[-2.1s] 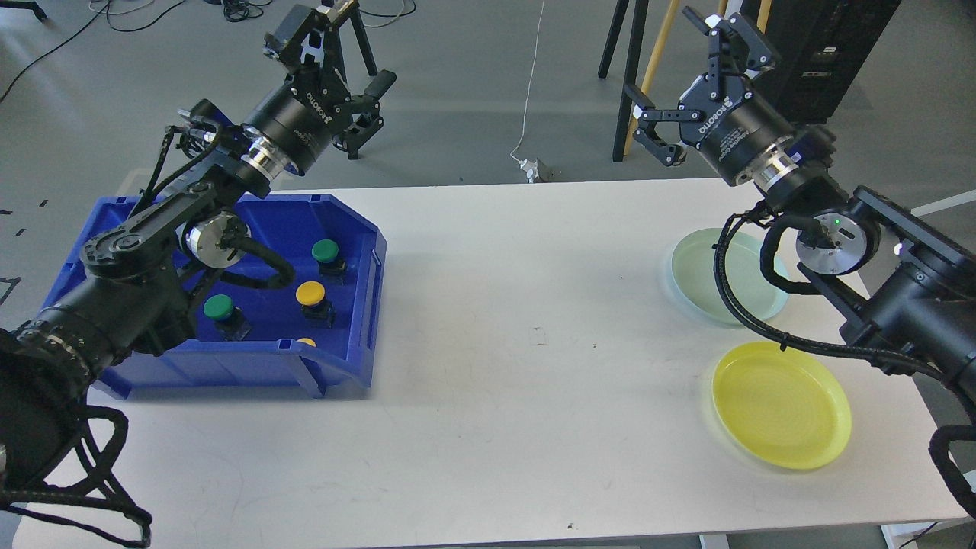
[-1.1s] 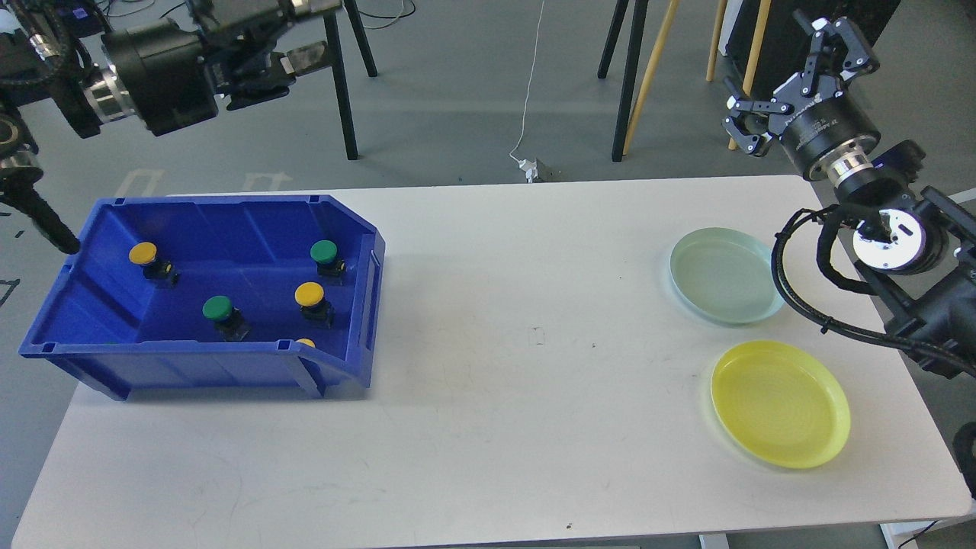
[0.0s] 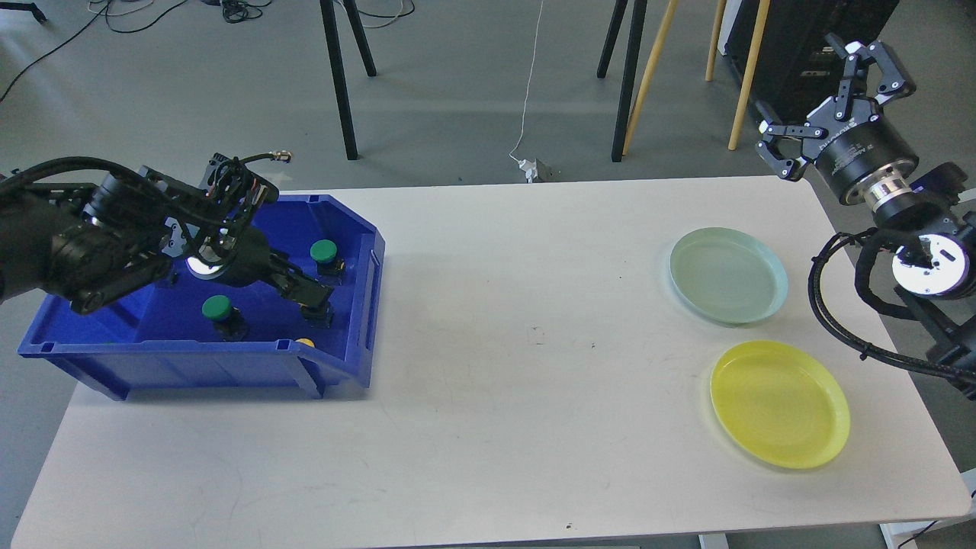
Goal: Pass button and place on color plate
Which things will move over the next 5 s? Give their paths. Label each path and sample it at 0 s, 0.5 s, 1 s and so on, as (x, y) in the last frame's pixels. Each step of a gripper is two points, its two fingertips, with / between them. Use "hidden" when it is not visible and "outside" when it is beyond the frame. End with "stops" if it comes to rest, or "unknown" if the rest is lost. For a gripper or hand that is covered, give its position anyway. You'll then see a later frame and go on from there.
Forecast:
yellow push button: (313, 303) (313, 303) (313, 303) (313, 287) (328, 198) (455, 191) (584, 193) (611, 190) (609, 184) (607, 177) (664, 236)
robot's left gripper: (319, 291)/(276, 261) (321, 299)/(287, 276) (320, 303)/(295, 286) (305, 299)/(301, 296) (328, 180)/(324, 177) (593, 186)/(590, 189) (589, 190)/(586, 195) (590, 188)/(587, 193) (588, 187)/(585, 192) (591, 182)/(580, 197) (593, 165)/(572, 197)
robot's right gripper: (829, 35)/(762, 97) (825, 57)/(761, 116) (833, 67)/(769, 125) (833, 80)/(770, 137) (866, 50)/(795, 116) (773, 128)/(728, 196) (677, 164)/(642, 229) (654, 146)/(626, 193) (630, 168)/(629, 169) (631, 173)/(631, 173) (636, 196)/(636, 196)

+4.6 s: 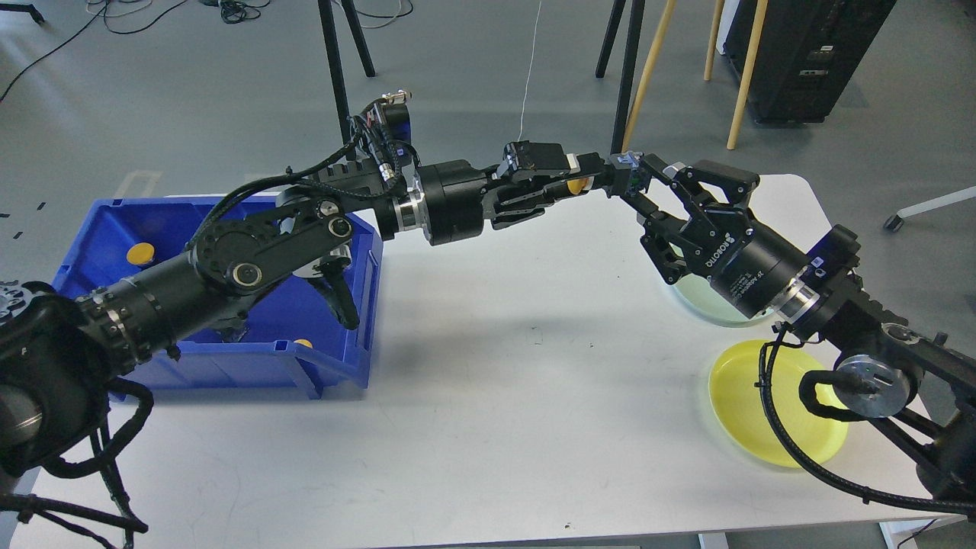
yellow push button: (607, 177) (687, 260) (766, 344) (813, 404) (804, 405) stops
green push button: (224, 317) (224, 317) (224, 317) (224, 317) (224, 317) (224, 317) (224, 317) (224, 317) (227, 309) (349, 243) (529, 177)
robot's left gripper: (593, 171)/(578, 193) (592, 164)/(571, 197) (582, 159)/(561, 193) (529, 174)/(503, 201) (305, 248)/(263, 235) (235, 293)/(188, 279) (232, 318)/(188, 304) (229, 318)/(195, 306) (217, 306)/(213, 304) (309, 177)/(306, 177) (532, 172)/(530, 175)
robot's right gripper: (632, 174)/(632, 174) (651, 190)/(651, 190) (801, 344)/(801, 344) (843, 415)/(817, 423) (874, 343)/(796, 367) (906, 196)/(818, 234) (919, 191)/(830, 231) (916, 198)/(827, 238) (917, 203)/(828, 242) (912, 150)/(833, 207) (704, 144)/(680, 204)

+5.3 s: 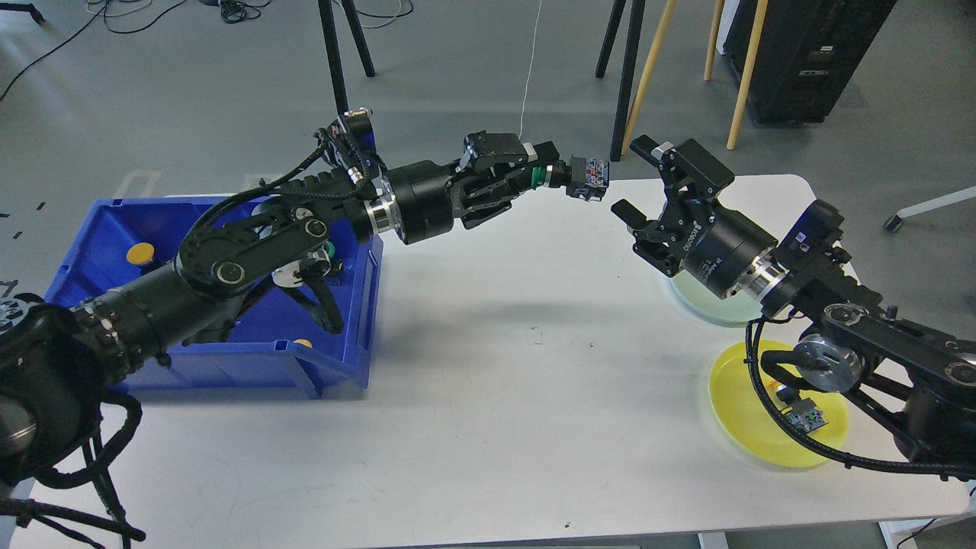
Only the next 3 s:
green push button: (572, 177) (572, 177) (566, 177) (613, 172) (729, 265) (740, 274) (749, 270)
robot's left gripper: (547, 170)/(546, 174) (547, 172)/(545, 175) (544, 171)/(542, 175) (540, 140)/(529, 184) (539, 141)/(528, 185) (544, 132)/(535, 178) outside/(407, 64)
robot's right gripper: (634, 142)/(616, 201) (582, 139)/(569, 182) (560, 170)/(559, 172) (607, 165)/(607, 165) (732, 273)/(729, 278) (762, 238)/(724, 285) (740, 23)/(680, 92)

